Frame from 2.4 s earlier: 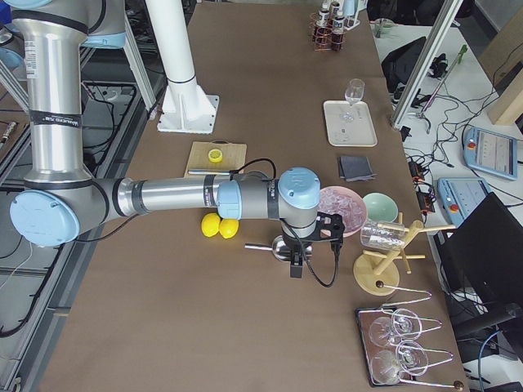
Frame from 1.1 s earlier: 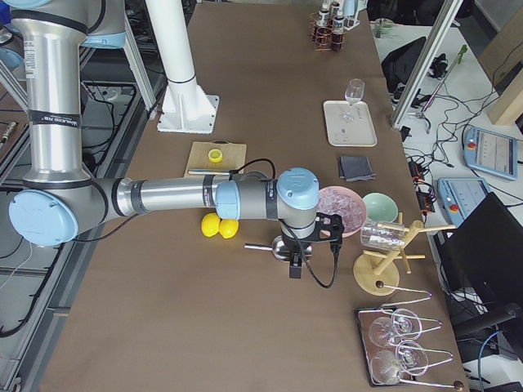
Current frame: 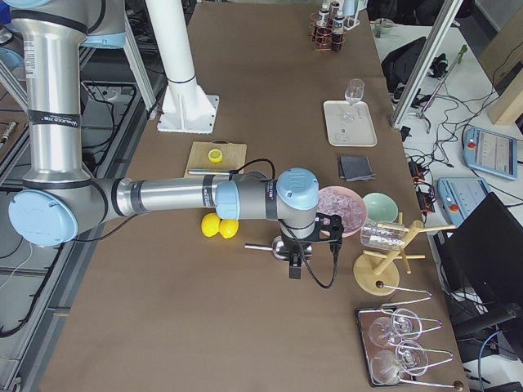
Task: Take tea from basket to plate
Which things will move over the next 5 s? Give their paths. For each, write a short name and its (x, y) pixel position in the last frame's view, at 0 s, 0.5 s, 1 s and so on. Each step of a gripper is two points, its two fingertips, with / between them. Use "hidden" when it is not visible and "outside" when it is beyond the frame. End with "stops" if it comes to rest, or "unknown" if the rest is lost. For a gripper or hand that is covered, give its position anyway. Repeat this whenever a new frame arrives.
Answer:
copper wire basket: (327, 32) (325, 30) (323, 28) (319, 32) (312, 48) (301, 63) (286, 77) (274, 89) (272, 95) (270, 100) (269, 103)
tea bottle with white cap: (337, 31) (337, 29) (336, 28) (332, 33) (325, 49) (313, 64) (298, 79) (285, 92) (283, 98) (282, 103) (281, 105)
tea bottle with white cap: (321, 24) (319, 22) (316, 20) (312, 24) (304, 40) (293, 55) (279, 70) (267, 82) hidden hidden hidden
tea bottle with white cap: (333, 20) (331, 17) (330, 14) (328, 18) (323, 33) hidden hidden hidden hidden (284, 87) (284, 87)
robot's left gripper: outside outside outside outside outside (313, 15)/(308, 16) (297, 36)/(292, 36) (286, 49)/(281, 49) (281, 54)/(276, 54) stops
robot's right gripper: (298, 244)/(296, 273) (298, 244)/(296, 273) (297, 243)/(295, 273) (295, 241)/(294, 271) (295, 237)/(294, 266) (304, 193)/(307, 218) (309, 147)/(317, 168) (308, 106)/(320, 125) (308, 97)/(323, 113) (303, 84)/(319, 97) (295, 75)/(310, 87)

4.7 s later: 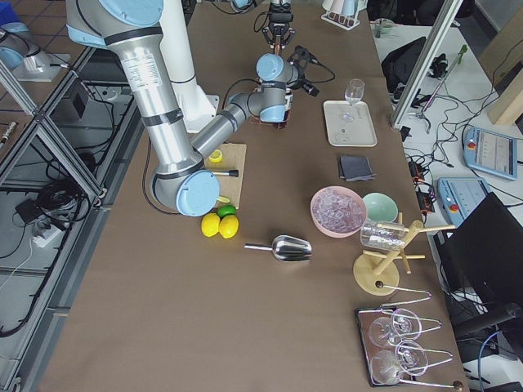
copper wire basket: (269, 103) (269, 103) (269, 103) (269, 103) (271, 103) (273, 103) (274, 103) (274, 102) (274, 102) (276, 100) (286, 90)
tea bottle with white cap: (281, 105) (281, 105) (281, 105) (281, 105) (283, 104) (285, 102) (289, 99) (303, 90) (317, 81) (350, 90) (365, 100)
tea bottle with white cap: hidden hidden (262, 97) (262, 97) (263, 96) (265, 94) (266, 93) (265, 93) (265, 93) (267, 91) (278, 81)
tea bottle with white cap: (284, 87) (284, 87) (284, 87) (284, 87) (284, 87) (284, 88) (284, 89) (284, 89) (284, 89) (287, 86) (297, 75)
robot's left gripper: (280, 57)/(275, 57) (280, 57)/(275, 57) (280, 57)/(275, 57) (280, 57)/(275, 57) (280, 57)/(275, 57) (280, 57)/(275, 57) (280, 57)/(275, 57) (280, 57)/(275, 57) (281, 57)/(276, 56) (283, 54)/(278, 54) (292, 45)/(287, 45)
robot's right gripper: (300, 79)/(316, 91) (290, 73)/(304, 86) (280, 75)/(293, 87) (276, 79)/(290, 90) (281, 82)/(295, 92) (287, 87)/(294, 92) (293, 80)/(298, 84) (304, 61)/(310, 65) (325, 53)/(330, 57) (359, 64)/(365, 68) (383, 79)/(388, 83)

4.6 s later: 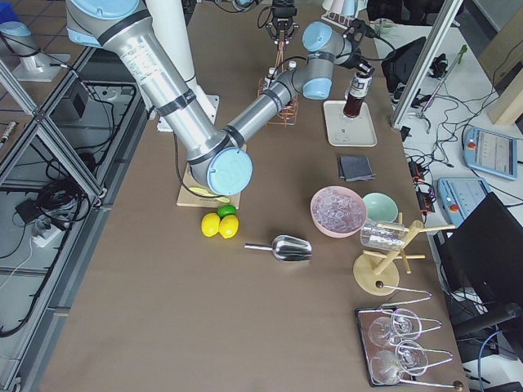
copper wire basket: (277, 100) (288, 88) (306, 70) (325, 50) (327, 40) (329, 29) (335, 26) (334, 28) stops
tea bottle with white cap: (357, 92) (367, 102) (366, 110) (360, 117) stops
tea bottle with white cap: (268, 91) (280, 79) (299, 61) (318, 41) (321, 31) (324, 21) (328, 19) (328, 20) stops
tea bottle with white cap: (288, 85) (299, 73) (317, 56) (335, 37) (337, 28) (338, 19) (342, 17) (342, 19) stops
robot's left gripper: (284, 53)/(279, 53) (296, 42)/(291, 42) (317, 21)/(312, 21) (338, 2)/(333, 3) outside outside outside outside stops
robot's right gripper: (366, 67)/(372, 72) (381, 81)/(387, 85) (371, 92)/(376, 96) (367, 97)/(372, 101) (364, 97)/(369, 101) (364, 98)/(371, 103) (360, 93)/(373, 105) (358, 89)/(372, 101) (351, 112)/(365, 126) (341, 160)/(350, 178) (315, 210)/(318, 232)

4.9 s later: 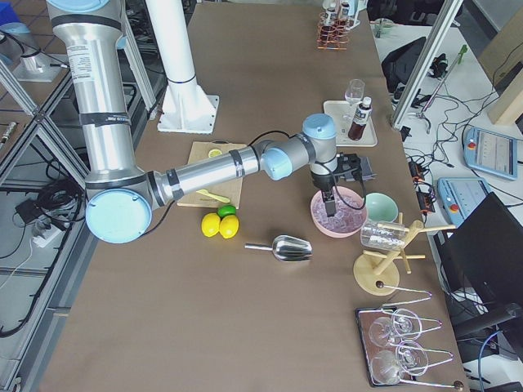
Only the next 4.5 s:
robot's right gripper: (326, 195)/(330, 216) (294, 225)/(296, 250) (281, 232)/(281, 260) (281, 234)/(279, 262) (280, 235)/(278, 263) (280, 236)/(278, 264) stops

